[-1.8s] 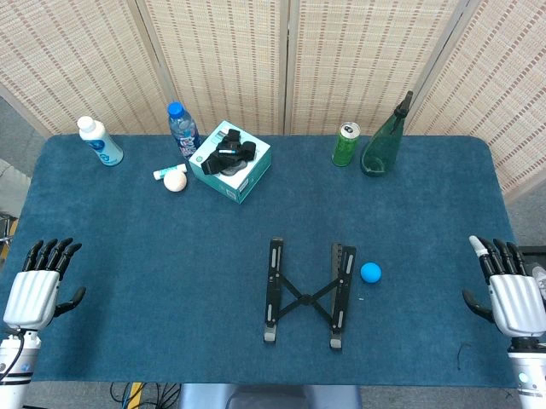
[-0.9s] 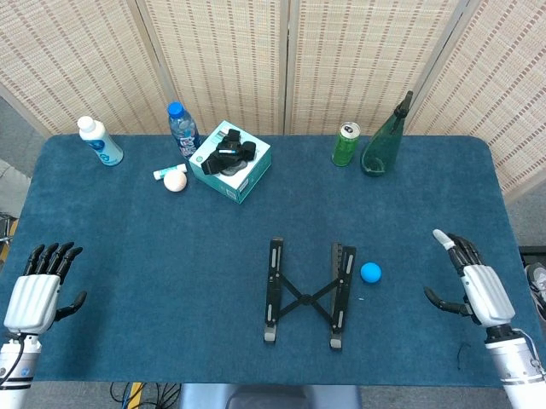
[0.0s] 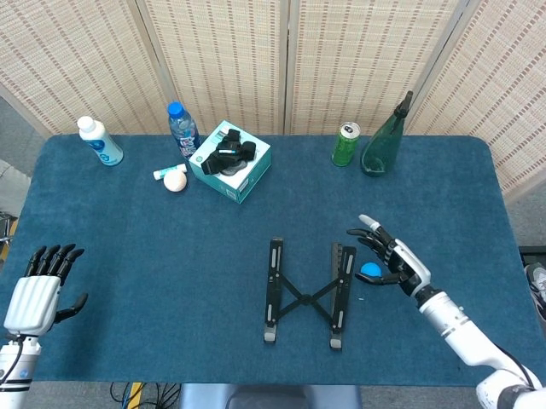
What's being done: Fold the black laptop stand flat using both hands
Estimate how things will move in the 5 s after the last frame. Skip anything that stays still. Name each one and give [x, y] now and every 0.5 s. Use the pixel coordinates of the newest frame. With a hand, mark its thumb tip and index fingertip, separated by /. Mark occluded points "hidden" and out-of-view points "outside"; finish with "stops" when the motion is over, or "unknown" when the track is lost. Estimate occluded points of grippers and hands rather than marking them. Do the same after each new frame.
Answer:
black folding laptop stand: [307, 293] [304, 295] [302, 299] [302, 304] [302, 309] stops
left robot hand: [86, 295]/[84, 250] [89, 295]/[87, 251] [93, 295]/[91, 250] [97, 292]/[97, 248] [100, 291]/[100, 247] stops
right robot hand: [355, 274]/[360, 216] [347, 277]/[346, 221] [350, 295]/[339, 235] [369, 336]/[343, 265] [387, 373]/[347, 295] [394, 382]/[352, 300] [387, 358]/[357, 279] [372, 353]/[344, 280] [360, 360]/[329, 292] [355, 363]/[325, 301] [352, 365]/[324, 307]

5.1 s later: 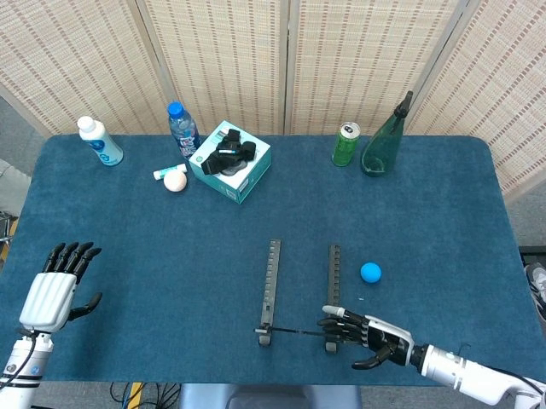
left robot hand: [102, 293]/[102, 250] [124, 292]/[130, 249] [159, 295]/[169, 259] [203, 308]/[215, 284] [223, 329]/[238, 307] [241, 338]/[258, 317] [245, 342]/[263, 322] [247, 346]/[267, 327] [250, 350]/[269, 330] [245, 339]/[262, 319] [216, 304]/[229, 280]
right robot hand: [352, 366]/[323, 308] [374, 343]/[350, 272] [389, 324]/[368, 245] [390, 314]/[373, 237] [392, 313]/[375, 238] [393, 311]/[380, 237] [395, 310]/[382, 237] [396, 310]/[383, 237] [398, 310]/[385, 237] [394, 313]/[383, 239] [382, 327]/[364, 255]

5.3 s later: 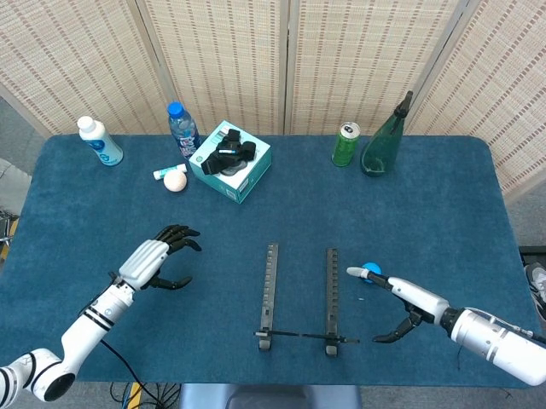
black folding laptop stand: [301, 314] [301, 314] [301, 312] [301, 305] [300, 299] [299, 298] [299, 298] [299, 298] [298, 298] [279, 291] [268, 287]
left robot hand: [191, 278]/[200, 251] [173, 267]/[179, 238] [166, 267]/[173, 238] [161, 266]/[169, 237] [160, 262]/[169, 233] [162, 262]/[170, 234] [163, 264]/[172, 237] [164, 267]/[173, 239] [165, 269]/[174, 241] [164, 266]/[171, 238] [167, 262]/[177, 232]
right robot hand: [373, 339]/[347, 270] [364, 350]/[332, 283] [351, 338]/[321, 269] [350, 307]/[338, 235] [357, 299]/[339, 235] [356, 306]/[325, 256] [352, 313]/[312, 275] [343, 312]/[304, 280] [334, 306]/[295, 276] [315, 296]/[277, 265] [306, 292]/[268, 262]

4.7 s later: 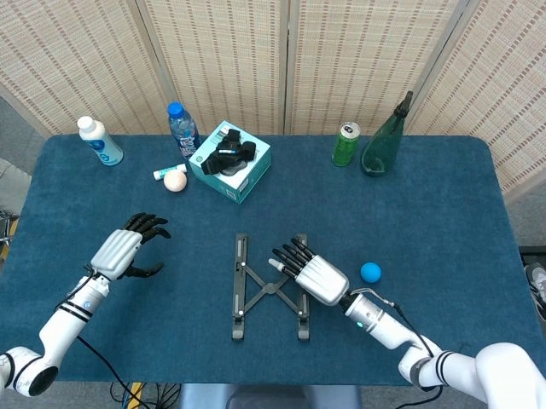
left robot hand: [163, 264]/[171, 237] [170, 260]/[181, 228] [200, 268]/[221, 226] [218, 268]/[239, 227] [223, 270]/[241, 228] [227, 273]/[246, 231] [230, 273]/[248, 232] [230, 273]/[248, 232] [233, 274]/[252, 233] [237, 276]/[257, 234] [232, 272]/[248, 229]
right robot hand: [307, 291]/[270, 261] [305, 293]/[267, 263] [308, 308]/[268, 278] [305, 308]/[267, 279] [303, 307]/[263, 277] [302, 304]/[261, 273] [301, 304]/[259, 275] [299, 305]/[257, 276] [293, 303]/[250, 273] [283, 302]/[239, 273] [281, 303]/[237, 275]

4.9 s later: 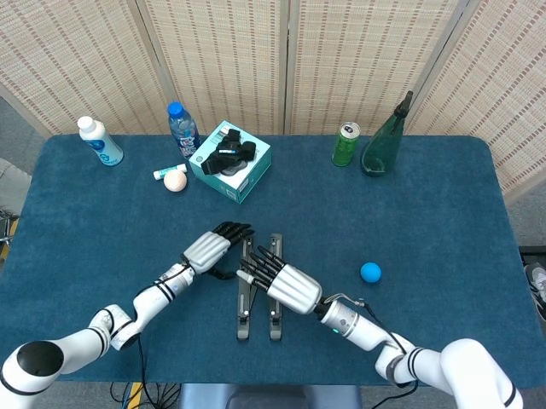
left robot hand: [237, 274]/[254, 232] [210, 262]/[224, 216] [200, 260]/[210, 213] [193, 257]/[202, 211] [191, 256]/[200, 210] [191, 256]/[199, 210] [191, 256]/[199, 210] [192, 257]/[200, 210] [193, 257]/[202, 210] [195, 256]/[203, 209] [191, 251]/[199, 203]
right robot hand: [282, 302]/[237, 273] [281, 307]/[235, 286] [281, 304]/[239, 297] [281, 299]/[235, 300] [280, 295]/[229, 298] [278, 293]/[225, 296] [272, 291]/[223, 293] [266, 289]/[225, 291] [264, 287]/[232, 290] [267, 288]/[227, 284] [278, 277]/[227, 257]

